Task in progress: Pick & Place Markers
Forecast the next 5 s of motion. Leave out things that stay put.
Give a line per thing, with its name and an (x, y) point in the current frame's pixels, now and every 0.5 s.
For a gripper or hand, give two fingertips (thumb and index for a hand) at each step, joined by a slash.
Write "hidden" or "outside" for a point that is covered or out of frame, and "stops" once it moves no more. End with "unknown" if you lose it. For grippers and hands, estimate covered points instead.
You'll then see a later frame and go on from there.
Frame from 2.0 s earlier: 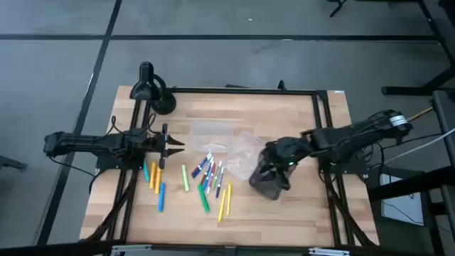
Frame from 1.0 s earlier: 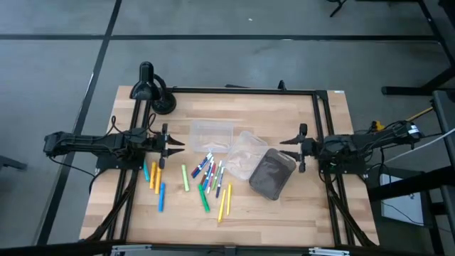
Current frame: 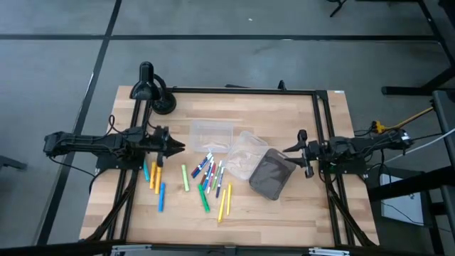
robot's left gripper: (185, 146)/(185, 150) (183, 151)/(181, 154) (192, 152)/(191, 157) (194, 165)/(194, 171) (200, 173)/(201, 177) (185, 188)/(190, 189) (182, 177)/(187, 178) stops

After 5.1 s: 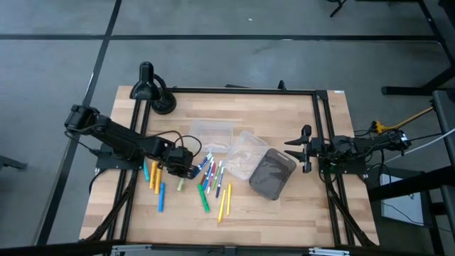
light green marker: (183, 178) (196, 174) (210, 167) (216, 161) (221, 154) (230, 149) (237, 145) (243, 141) (246, 143) (245, 145) (243, 148)
robot's left gripper: (185, 176)/(187, 177) (199, 171)/(200, 172) (214, 165)/(214, 167) (220, 157)/(219, 160) (221, 146)/(221, 149) (231, 144)/(231, 147) (243, 142)/(243, 145) (248, 139)/(248, 141) (248, 141)/(248, 143) (247, 145)/(248, 146) (246, 146)/(247, 148)

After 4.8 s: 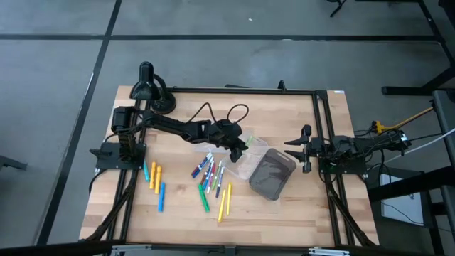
light green marker: (245, 146) (240, 151) (240, 156) (237, 152) stops
robot's left gripper: (246, 146)/(247, 148) (247, 144)/(249, 148) (247, 144)/(249, 148) (249, 144)/(250, 148) (246, 146)/(247, 150) (228, 151)/(229, 155) (207, 173)/(208, 176) (188, 187)/(191, 189) (167, 187)/(170, 188) (161, 194)/(165, 195) (158, 196)/(165, 198)

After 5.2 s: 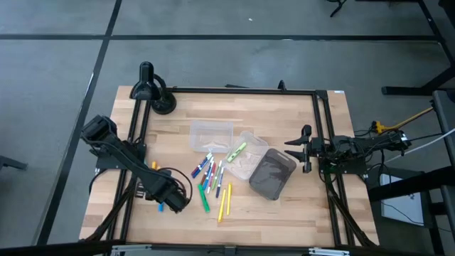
blue marker: (161, 197) (162, 198) (163, 199) (164, 199) (167, 200) (175, 200) (189, 195) (200, 189) (208, 185) (216, 183) (224, 178)
robot's left gripper: (156, 198)/(165, 199) (158, 198)/(165, 199) (159, 202)/(165, 203) (159, 201)/(165, 202) (162, 202)/(164, 203) (174, 202)/(176, 204) (184, 196)/(185, 198) (200, 190)/(201, 192) (206, 185)/(206, 187) (214, 183)/(215, 185) (228, 178)/(227, 181)

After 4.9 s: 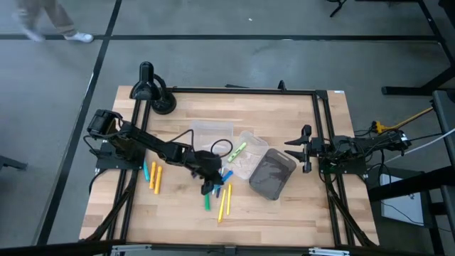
blue marker: (222, 181) (233, 165) (240, 150) (238, 135) (239, 132) (245, 140) (251, 143) (252, 144) (250, 146) (248, 149) (247, 152)
robot's left gripper: (224, 181)/(224, 183) (237, 165)/(237, 168) (243, 148)/(244, 152) (240, 131)/(241, 134) (241, 130)/(242, 133) (247, 137)/(248, 140) (254, 143)/(255, 146) (251, 143)/(252, 146) (246, 144)/(247, 147) (243, 149)/(244, 152) (242, 154)/(244, 156)

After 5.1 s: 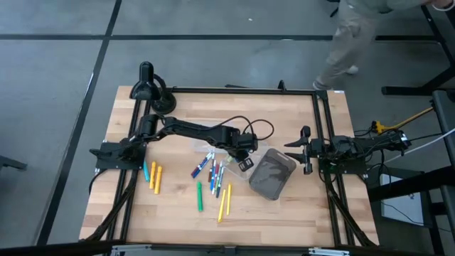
hand on the left: outside outside (357, 5)/(352, 9) (353, 5)/(349, 9) (328, 8)/(324, 12) (305, 7)/(301, 11) (279, 13)/(275, 17) (263, 9)/(259, 13) (271, 7)/(270, 11) (279, 6)/(281, 10) (284, 5)/(287, 9)
hand on the right: outside outside outside outside (381, 8)/(381, 15) (370, 25)/(377, 41) outside outside outside outside (287, 4)/(284, 9)
robot's left gripper: (243, 153)/(244, 156) (244, 152)/(247, 156) (242, 152)/(244, 156) (237, 159)/(239, 162) (231, 159)/(232, 163) (213, 151)/(214, 153) (203, 154)/(204, 155) (196, 155)/(196, 155) (179, 163)/(179, 163) (169, 172)/(172, 174) (161, 176)/(167, 178)

